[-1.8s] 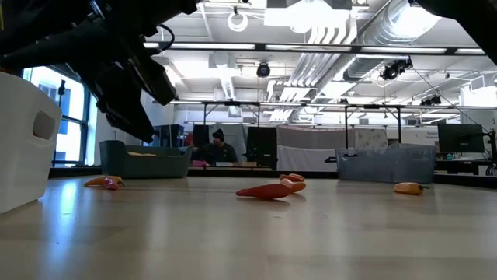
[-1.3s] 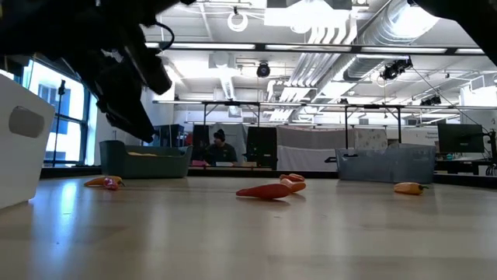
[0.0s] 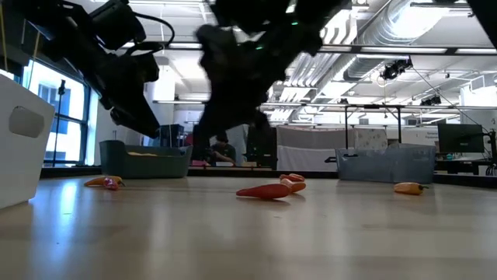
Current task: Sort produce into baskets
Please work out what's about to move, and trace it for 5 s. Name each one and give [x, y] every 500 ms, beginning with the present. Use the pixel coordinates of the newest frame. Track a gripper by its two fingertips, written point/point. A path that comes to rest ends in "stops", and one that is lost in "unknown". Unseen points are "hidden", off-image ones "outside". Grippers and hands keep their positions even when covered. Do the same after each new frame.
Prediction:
orange pepper: [293, 186] [293, 186] [293, 186] [293, 186] [293, 187] [288, 149] hidden hidden hidden hidden hidden
robot's left gripper: [156, 137]/[157, 128] [157, 137]/[163, 126] [177, 119]/[179, 115] [196, 112]/[196, 112] [198, 121]/[198, 121] [198, 121]/[198, 121] [205, 110]/[205, 110] stops
robot's right gripper: [197, 142]/[197, 142] [271, 117]/[271, 117] [287, 126]/[289, 128] [286, 140]/[302, 155] [280, 186]/[291, 192] [282, 152]/[283, 152] [339, 136]/[339, 136] [356, 158]/[356, 158] [356, 156]/[368, 156] [293, 115]/[299, 119] [285, 154]/[292, 156]

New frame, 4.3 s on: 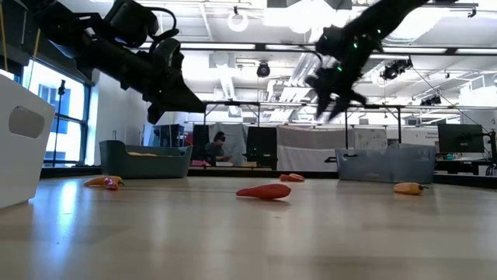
small red pepper: [290, 178] [290, 178] [290, 178] [290, 178] [278, 156] [347, 134] hidden hidden hidden hidden hidden
robot's right gripper: [318, 121]/[328, 123] [289, 141]/[295, 144] [287, 170]/[294, 170] [289, 182]/[294, 182] [281, 158]/[281, 159] [350, 134]/[350, 134] [365, 161]/[365, 161] [359, 172]/[360, 172] [341, 139]/[352, 141] [361, 113]/[363, 114] [396, 147]/[414, 149]

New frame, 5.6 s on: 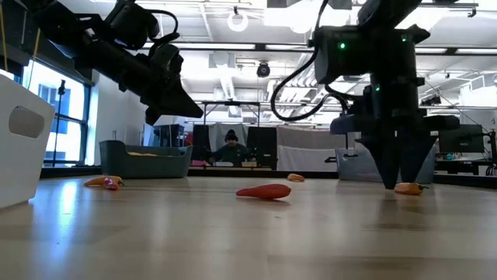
stubby orange pepper with green stem: [409, 188] [391, 164] [374, 140] [372, 158] [371, 177] stops
long red pepper: [266, 191] [266, 191] [266, 191] [266, 191] [266, 191] [266, 191] [266, 191] [268, 185] [278, 156] [289, 127] [352, 134]
robot's left gripper: [202, 115]/[202, 115] [202, 116]/[202, 116] [202, 116]/[202, 116] [200, 118]/[200, 118] [199, 120]/[199, 120] [199, 121]/[199, 121] [201, 119]/[201, 119] [200, 120]/[200, 120] [196, 125]/[196, 125] stops
robot's right gripper: [389, 189]/[404, 187] [364, 162]/[365, 162] [363, 134]/[363, 134] [363, 161]/[363, 161] [348, 152]/[360, 152] [293, 98]/[303, 105] [283, 94]/[291, 109] [269, 176]/[279, 182] [267, 193]/[268, 194] [292, 128]/[292, 128] [358, 126]/[358, 126]

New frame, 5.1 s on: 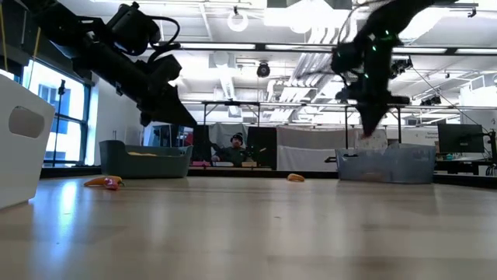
long red pepper: [365, 135] [390, 166] hidden hidden hidden hidden hidden hidden hidden hidden hidden
small orange pepper: [296, 177] [296, 177] [296, 177] [296, 177] [295, 160] [294, 145] hidden hidden hidden hidden hidden
robot's right gripper: [367, 134]/[367, 134] [390, 165]/[394, 165] [326, 120]/[340, 126] [292, 149]/[303, 152] [289, 178]/[299, 179] [301, 135]/[302, 135] [377, 142]/[377, 142] [388, 164]/[389, 164] [368, 122]/[383, 125] [423, 106]/[451, 110] outside

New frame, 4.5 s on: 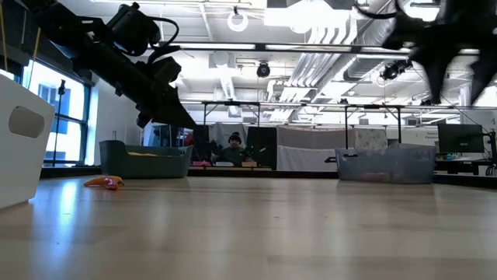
red mini pepper: hidden hidden hidden hidden [393, 141] [369, 135] [370, 160] hidden hidden hidden hidden
long orange pepper: [103, 181] [103, 181] [103, 181] [103, 181] [103, 181] [103, 181] [103, 181] [103, 181] [103, 181] [103, 181] [92, 181]
glossy red pepper: [111, 184] [111, 184] [111, 184] [111, 184] [111, 184] [111, 184] [111, 184] [111, 184] [111, 184] [114, 184] [127, 184]
robot's left gripper: [195, 127]/[195, 127] [195, 127]/[195, 127] [195, 127]/[195, 127] [193, 130]/[193, 130] [193, 129]/[193, 129] [193, 130]/[193, 130] [176, 145]/[176, 145] [137, 143]/[136, 142] [122, 157]/[109, 158] [110, 191]/[97, 193] [133, 177]/[121, 179]
robot's right gripper: [433, 107]/[463, 111] outside outside outside [386, 141]/[387, 141] [368, 131]/[369, 131] [369, 166]/[369, 166] [365, 161]/[377, 161] [358, 127]/[372, 130] [358, 122]/[372, 125] [358, 122]/[371, 125]

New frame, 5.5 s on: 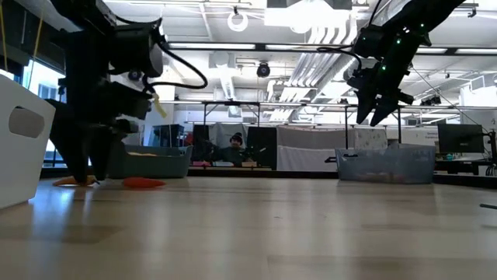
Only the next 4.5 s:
long orange pepper: [75, 180] [75, 181] [97, 170] [175, 149] [281, 128] [366, 116] [364, 130] [367, 141] hidden hidden
robot's left gripper: [99, 180]/[82, 182] [92, 185]/[82, 186] [98, 177]/[97, 177] [230, 118]/[230, 118] [333, 96]/[333, 96] [365, 110]/[365, 110] [364, 126]/[364, 126] [368, 125]/[368, 125] [375, 125]/[379, 125] [367, 113]/[376, 111]
robot's right gripper: [359, 123]/[372, 126] [357, 122]/[370, 124] [361, 118]/[372, 121] [366, 105]/[373, 107] [366, 105]/[374, 107] [364, 103]/[372, 105] [363, 103]/[371, 105] [365, 103]/[373, 105] [365, 103]/[373, 105] [369, 101]/[376, 103]

